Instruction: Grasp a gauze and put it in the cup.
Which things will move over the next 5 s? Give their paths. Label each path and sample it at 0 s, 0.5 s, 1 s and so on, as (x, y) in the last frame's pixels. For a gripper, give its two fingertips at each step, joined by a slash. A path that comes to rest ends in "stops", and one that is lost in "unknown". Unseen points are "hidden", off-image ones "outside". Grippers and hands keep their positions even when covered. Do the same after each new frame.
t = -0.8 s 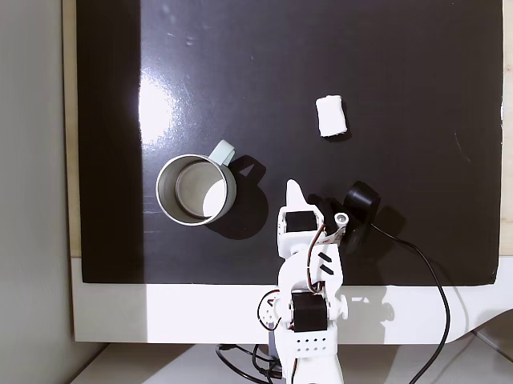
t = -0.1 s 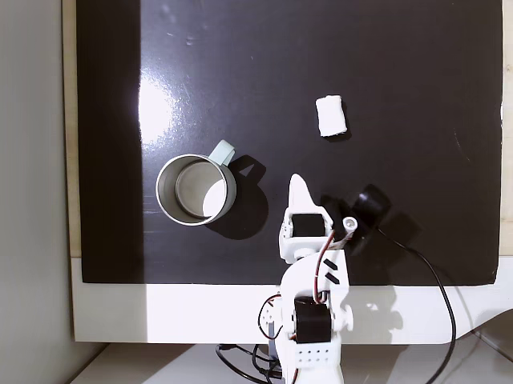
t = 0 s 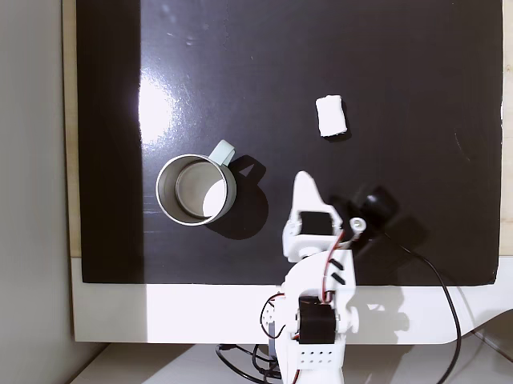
white folded gauze: (331, 116) (331, 116) (331, 116) (331, 116) (331, 116) hidden (332, 116) (334, 116) (335, 115) (317, 119) (270, 128)
white robot gripper: (302, 172)/(306, 174) (330, 140)/(338, 136) (345, 123)/(372, 108) (337, 125)/(385, 96) (325, 124)/(368, 95) (320, 124)/(355, 101) (322, 125)/(348, 110) (324, 124)/(344, 113) (325, 123)/(345, 111) (307, 125)/(328, 113) (261, 133)/(281, 121)

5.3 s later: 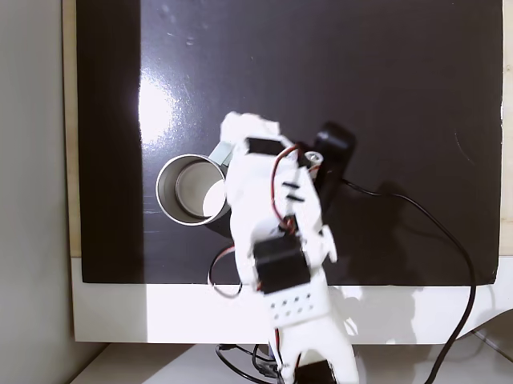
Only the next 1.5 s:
white folded gauze: (241, 133) hidden (192, 190) (190, 192)
white robot gripper: (232, 138)/(252, 126) (201, 178)/(220, 165) (185, 197)/(203, 181) (183, 199)/(202, 182)

